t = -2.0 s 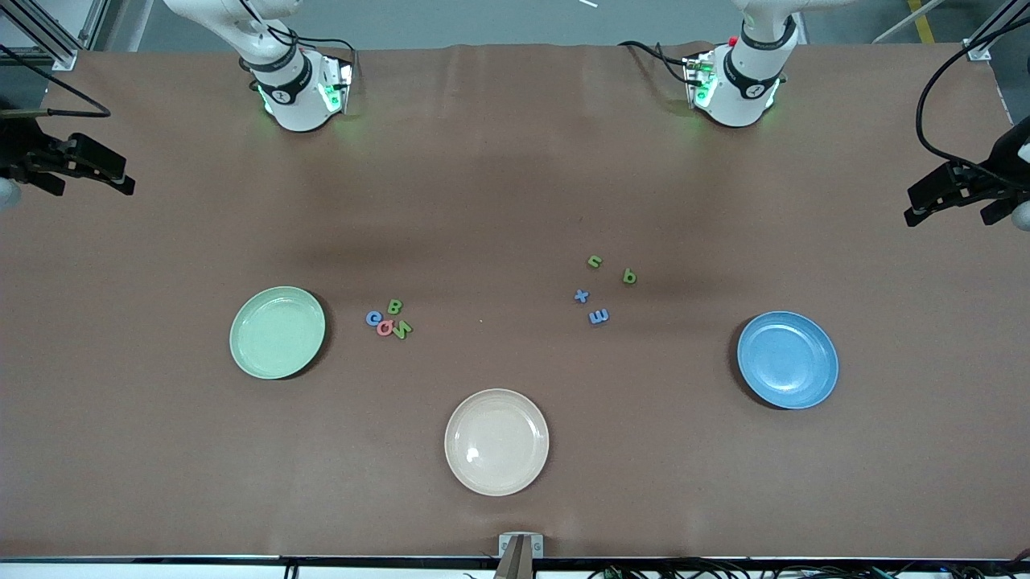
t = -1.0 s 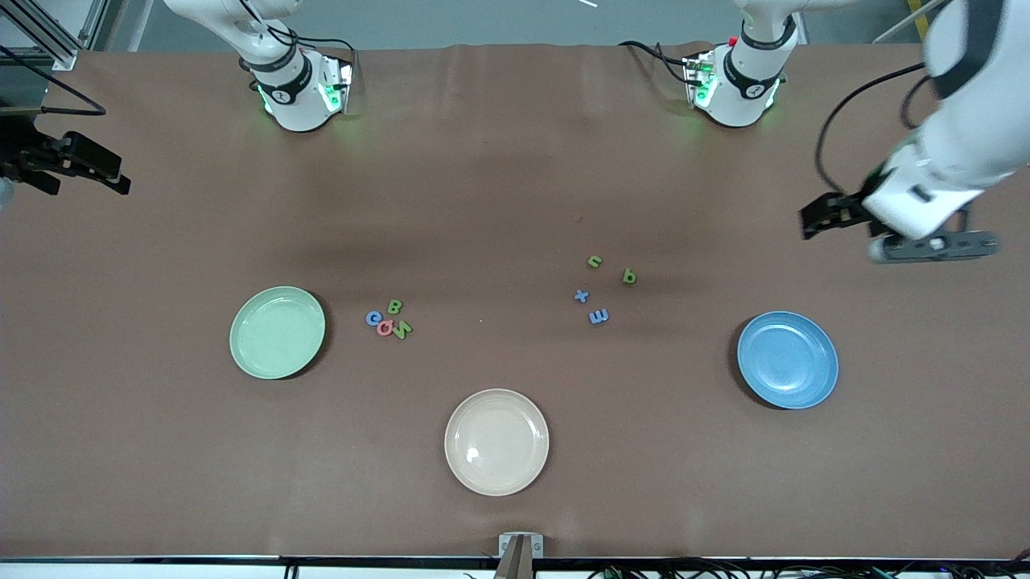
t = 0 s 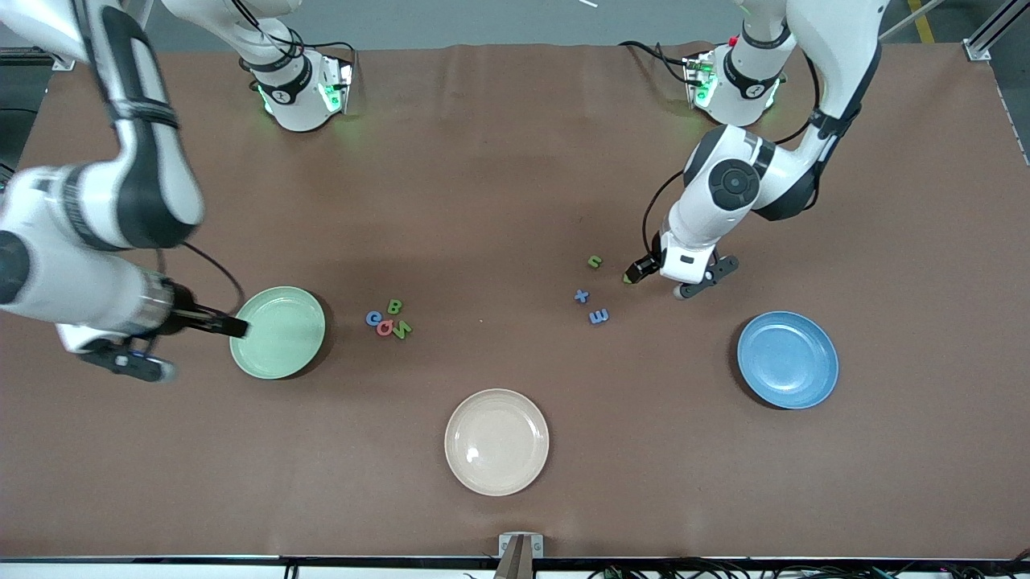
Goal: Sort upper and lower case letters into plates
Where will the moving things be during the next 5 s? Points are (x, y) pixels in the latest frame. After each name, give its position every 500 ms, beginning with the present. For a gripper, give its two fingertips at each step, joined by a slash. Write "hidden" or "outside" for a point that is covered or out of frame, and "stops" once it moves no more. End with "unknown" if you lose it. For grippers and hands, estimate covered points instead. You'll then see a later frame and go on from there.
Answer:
green lowercase b: (629, 277) (629, 277) hidden hidden hidden hidden hidden hidden (782, 357) stops
robot's left gripper: (634, 279)/(663, 261) (620, 278)/(641, 260) (618, 290)/(637, 272) (621, 292)/(629, 284) (682, 323)/(690, 315) (740, 342)/(749, 333) (788, 358)/(796, 349) (769, 368)/(793, 344) (644, 334)/(679, 308) (569, 306)/(602, 283) (588, 318)/(613, 301)
robot's right gripper: (203, 317)/(249, 331) (331, 340)/(372, 357) (343, 341)/(371, 355) (346, 324)/(372, 336) (362, 312)/(387, 324) (364, 313)/(385, 324) (358, 316)/(371, 323) (270, 331)/(285, 334) (271, 328)/(287, 331) (282, 335)/(322, 345) (342, 341)/(379, 354)

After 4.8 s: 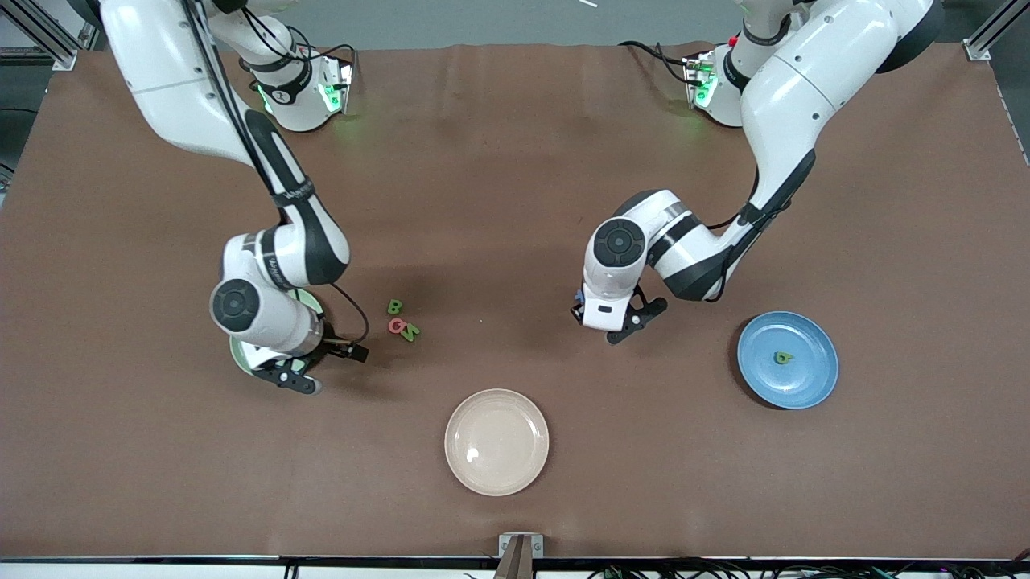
red letter Q: (396, 325) (396, 325) (395, 325) (392, 326) (390, 326) hidden hidden hidden hidden (303, 325) (303, 325)
robot's left gripper: (587, 317)/(614, 298) (585, 319)/(610, 302) (589, 324)/(612, 309) (590, 322)/(605, 313) (619, 349)/(633, 337) (707, 382)/(722, 370) (777, 384)/(792, 372) (779, 364)/(803, 343) (701, 349)/(733, 319) (613, 311)/(639, 282) (594, 278)/(613, 251)
robot's right gripper: (325, 343)/(363, 356) (354, 335)/(390, 349) (368, 324)/(404, 339) (379, 316)/(414, 331) (387, 316)/(407, 325) (381, 319)/(396, 326) (307, 321)/(325, 326) (290, 316)/(308, 321) (277, 313)/(313, 322) (345, 312)/(384, 325) (374, 307)/(412, 319)

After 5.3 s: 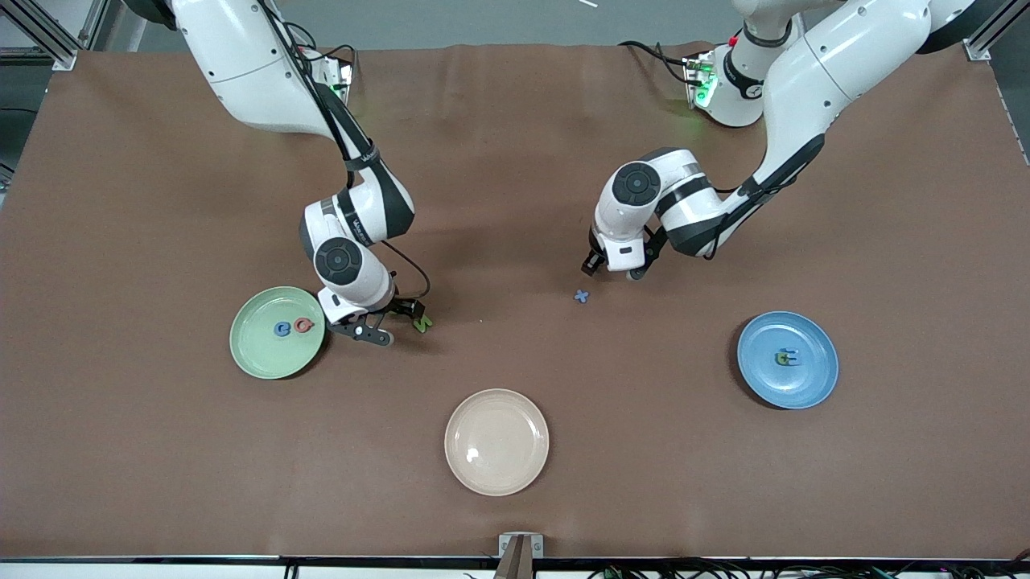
green capital B: hidden (393, 307) (385, 309) hidden hidden hidden hidden hidden (275, 312) stops
robot's left gripper: (591, 268)/(607, 244) (586, 267)/(600, 247) (589, 268)/(602, 250) (591, 267)/(597, 259) (631, 313)/(637, 303) (753, 355)/(759, 345) (786, 357)/(799, 334) (715, 354)/(737, 319) (612, 323)/(632, 290) (583, 312)/(597, 282) (574, 307)/(585, 281)
robot's right gripper: (377, 303)/(414, 313) (386, 300)/(407, 305) (379, 304)/(392, 307) (298, 307)/(312, 308) (272, 302)/(284, 303) (269, 304)/(289, 305) (314, 303)/(354, 310) (379, 306)/(413, 324) (407, 313)/(437, 336) (417, 315)/(439, 332) (414, 318)/(426, 326)

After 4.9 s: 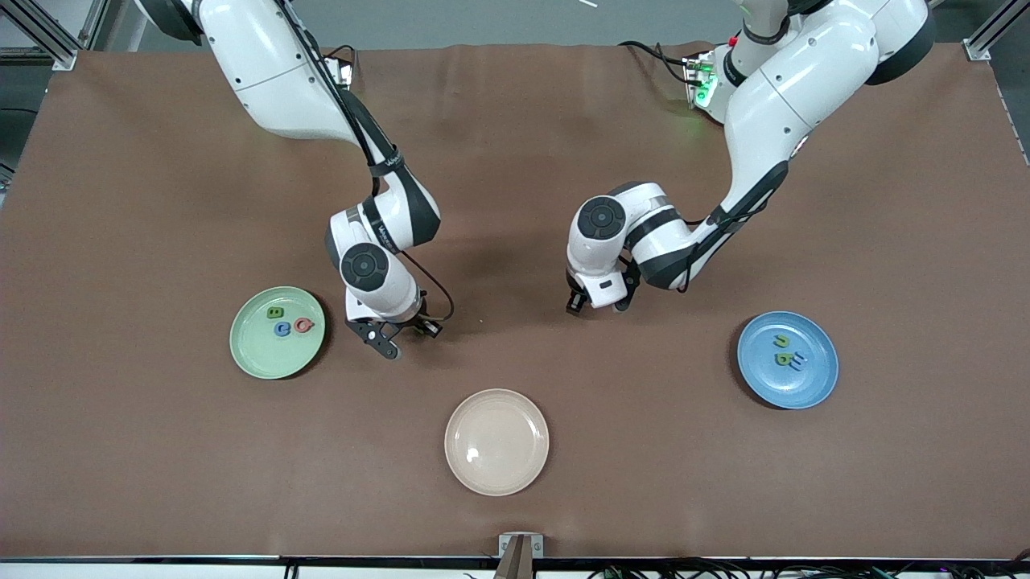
robot's left gripper: (575, 308)/(586, 281) (579, 304)/(583, 295) (641, 340)/(647, 330) (759, 368)/(768, 359) (782, 371)/(805, 351) (806, 376)/(854, 358) (803, 347)/(860, 330) (760, 306)/(818, 288) (858, 280)/(922, 262) (873, 275)/(941, 263) (912, 235)/(981, 225)
robot's right gripper: (420, 319)/(431, 328) (350, 317)/(364, 324) (258, 336)/(273, 340) (253, 339)/(268, 342) (256, 336)/(273, 339) (235, 333)/(276, 340) (138, 304)/(189, 307) (90, 299)/(147, 303) (89, 299)/(147, 303) (88, 281)/(146, 284) (77, 239)/(135, 242)

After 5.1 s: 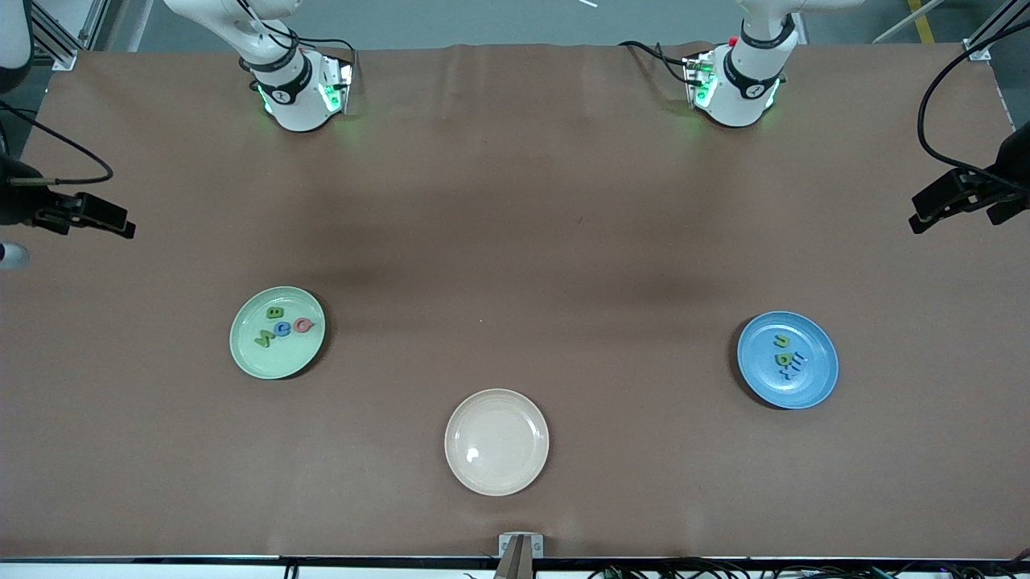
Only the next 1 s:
robot's left gripper: (914, 230)/(985, 221) (917, 223)/(987, 217) (877, 207)/(944, 204)
robot's right gripper: (73, 230)/(132, 233) (61, 210)/(122, 213) (57, 204)/(118, 207)

